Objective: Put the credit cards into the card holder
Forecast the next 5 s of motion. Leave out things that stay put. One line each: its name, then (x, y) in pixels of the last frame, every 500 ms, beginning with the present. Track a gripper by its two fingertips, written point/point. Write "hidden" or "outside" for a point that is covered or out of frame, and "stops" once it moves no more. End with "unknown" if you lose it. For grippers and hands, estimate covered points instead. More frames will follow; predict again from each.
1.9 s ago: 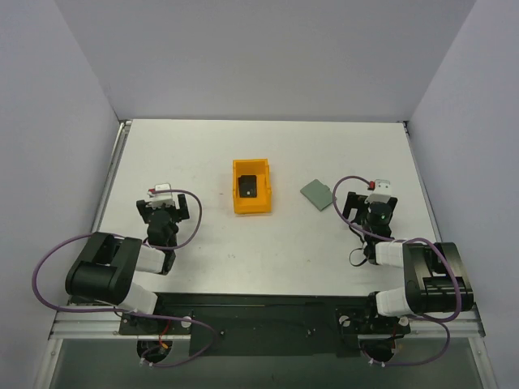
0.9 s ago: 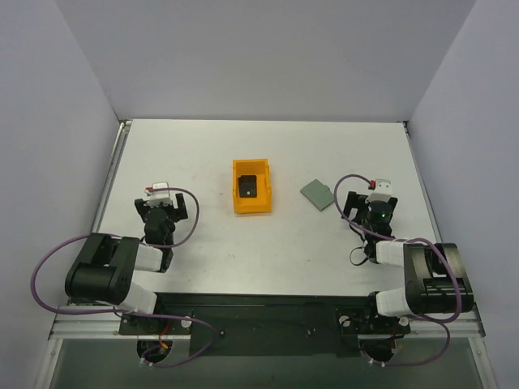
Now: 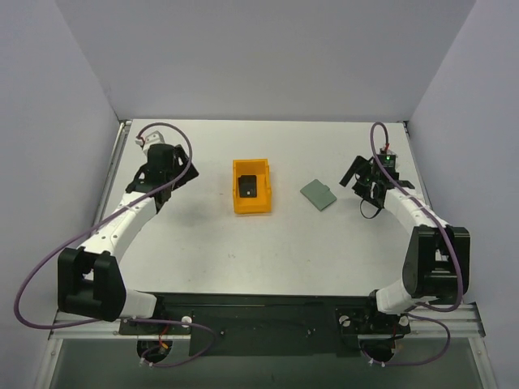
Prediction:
green card holder: (318, 194) (318, 194) (318, 194) (303, 194) (303, 194) (303, 194) (303, 194) (302, 194) (298, 194) (297, 201) (306, 233)
robot's left gripper: (172, 181)/(194, 169) (176, 198)/(199, 185) (173, 203)/(193, 190) (177, 203)/(195, 191) (181, 203)/(196, 194) (195, 202)/(206, 197) (199, 201)/(211, 197) (199, 200)/(211, 196) (199, 201)/(211, 196) (183, 196)/(187, 193) (165, 198)/(183, 191)
robot's right gripper: (342, 183)/(363, 197) (332, 195)/(352, 207) (323, 186)/(341, 195) (310, 193)/(318, 196) (311, 203)/(311, 203) (308, 200)/(321, 203) (308, 195)/(324, 203) (305, 190)/(316, 196) (308, 193)/(308, 193) (300, 198)/(300, 198) (309, 224)/(310, 224)

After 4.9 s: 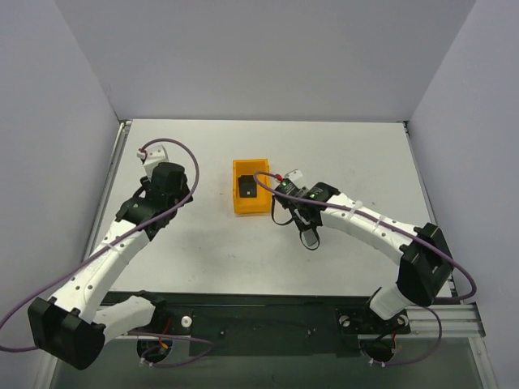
green card holder: (307, 231) (296, 248) hidden (287, 254) (287, 254) (287, 254) (287, 254) (290, 255) stops
robot's left gripper: (166, 197)/(183, 190) (143, 216)/(166, 203) (153, 211)/(164, 204) (222, 208)/(223, 208) (268, 235)/(268, 235) (271, 227)/(271, 227) (275, 234)/(275, 234) (271, 247)/(271, 247) (281, 277)/(281, 277) (270, 261)/(270, 261) (272, 261)/(272, 261)
robot's right gripper: (310, 223)/(310, 223) (298, 238)/(298, 238) (265, 265)/(274, 257) (294, 244)/(307, 242) (313, 265)/(313, 265) (309, 270)/(309, 270) (308, 261)/(308, 261) (303, 243)/(303, 243) (286, 239)/(286, 239) (299, 229)/(313, 233) (301, 251)/(315, 254)

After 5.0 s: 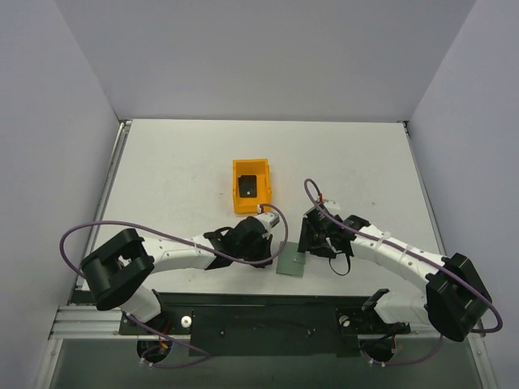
green card holder: (292, 259) (292, 259) (289, 259) (287, 259) (285, 261) (288, 260) (289, 254) (287, 249) (285, 246) (283, 241) (281, 240)
robot's left gripper: (272, 261)/(272, 261) (274, 262)/(274, 262) (274, 262)/(274, 262) (273, 263)/(273, 263) (272, 262)/(272, 262) (267, 246)/(274, 248) (271, 241)/(283, 245) (268, 241)/(280, 246) (274, 244)/(280, 246) (276, 243)/(276, 243) (276, 240)/(276, 240)
robot's right gripper: (300, 251)/(315, 254) (294, 256)/(306, 258) (293, 258)/(303, 259) (291, 256)/(296, 257) (295, 256)/(295, 256) (300, 255)/(300, 255) (297, 247)/(297, 247) (298, 244)/(298, 244) (294, 242)/(294, 242) (293, 232)/(303, 238) (283, 238)/(291, 242)

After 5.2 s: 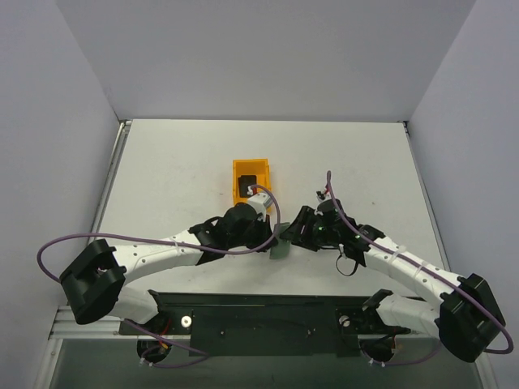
green card holder: (281, 241) (278, 241) (278, 238) (278, 234) (278, 232) (280, 233) (288, 234) (298, 235) stops
robot's left gripper: (277, 241)/(277, 241) (276, 242)/(276, 242) (273, 241)/(273, 241) (272, 235)/(272, 235) (271, 233)/(271, 233) (274, 233)/(275, 233) (285, 232)/(286, 232) (264, 224)/(285, 227) (221, 187)/(243, 184) (211, 195)/(233, 190) (210, 200)/(231, 195)
robot's right gripper: (282, 237)/(289, 241) (279, 237)/(286, 240) (279, 239)/(285, 242) (300, 238)/(303, 239) (293, 232)/(299, 233) (289, 235)/(293, 235) (306, 233)/(306, 233) (312, 231)/(324, 236) (295, 199)/(308, 202) (268, 183)/(279, 184) (263, 184)/(265, 184)

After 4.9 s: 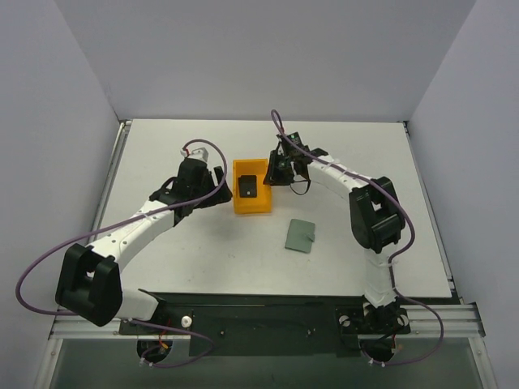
orange plastic bin: (251, 186) (248, 198) (251, 226) (245, 240) stops
black credit cards: (247, 186) (243, 196) (244, 224) (238, 238) stops
robot's left gripper: (210, 199)/(231, 194) (209, 202)/(230, 197) (209, 216)/(227, 210) (207, 222)/(225, 216) (208, 221)/(226, 215) (205, 222)/(224, 216) (206, 226)/(224, 219) (208, 233)/(230, 225) (214, 238)/(231, 232) (221, 239)/(228, 237) (227, 235)/(230, 234)
robot's right gripper: (264, 183)/(267, 183) (260, 196)/(261, 196) (265, 225)/(266, 225) (257, 235)/(258, 235) (254, 232)/(262, 231) (255, 221)/(265, 219) (259, 212)/(269, 210) (258, 218)/(268, 216) (260, 217)/(270, 215) (244, 230)/(250, 230) (232, 233)/(238, 232)

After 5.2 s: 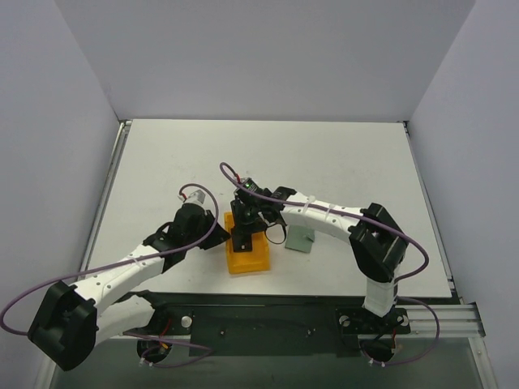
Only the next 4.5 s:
robot's right gripper: (237, 234)/(245, 232) (234, 235)/(246, 232) (233, 235)/(245, 232) (232, 233)/(243, 231) (236, 231)/(249, 229) (235, 233)/(247, 231) (233, 235)/(244, 233) (227, 236)/(237, 235) (230, 239)/(237, 238) (231, 241)/(238, 240)

